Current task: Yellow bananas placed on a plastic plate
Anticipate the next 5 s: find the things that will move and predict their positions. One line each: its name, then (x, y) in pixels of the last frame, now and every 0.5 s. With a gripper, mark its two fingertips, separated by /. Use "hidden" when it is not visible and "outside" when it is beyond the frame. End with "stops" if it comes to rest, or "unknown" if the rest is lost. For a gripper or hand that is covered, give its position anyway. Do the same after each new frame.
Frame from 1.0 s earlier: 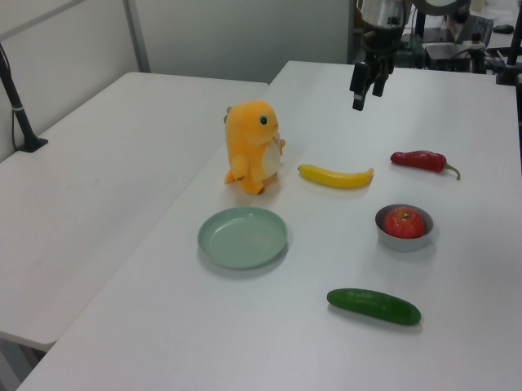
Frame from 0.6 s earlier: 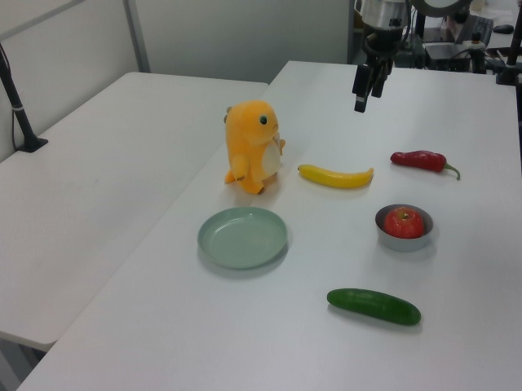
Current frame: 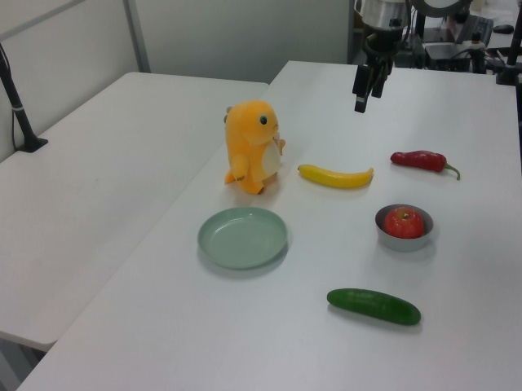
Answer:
yellow banana: (336, 178) (336, 178) (336, 178) (336, 178) (336, 179) (337, 178) (340, 173) (337, 175) (325, 181) (291, 185) (249, 205)
gripper: (375, 98)/(360, 111) (375, 101)/(361, 115) (368, 111)/(355, 127) (349, 136)/(338, 156) (346, 155)/(336, 176) (347, 164)/(339, 185) (345, 172)/(343, 179) (343, 169)/(341, 177) (332, 176)/(331, 184) (306, 185)/(303, 192) (251, 209)/(248, 216)

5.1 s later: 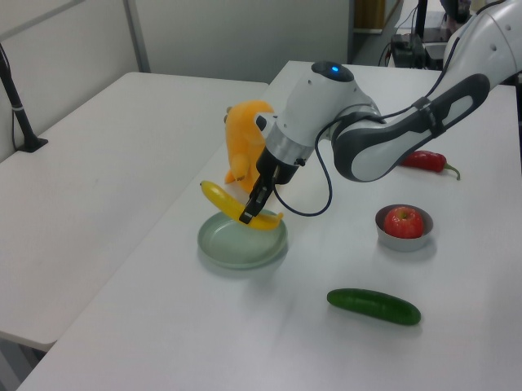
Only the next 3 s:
yellow banana: (239, 211) (242, 245) stops
gripper: (248, 212)/(244, 219) (251, 207)/(241, 230) (265, 171)/(254, 193) (343, 139)/(334, 163) (376, 108)/(362, 128) (374, 116)/(358, 132) unknown

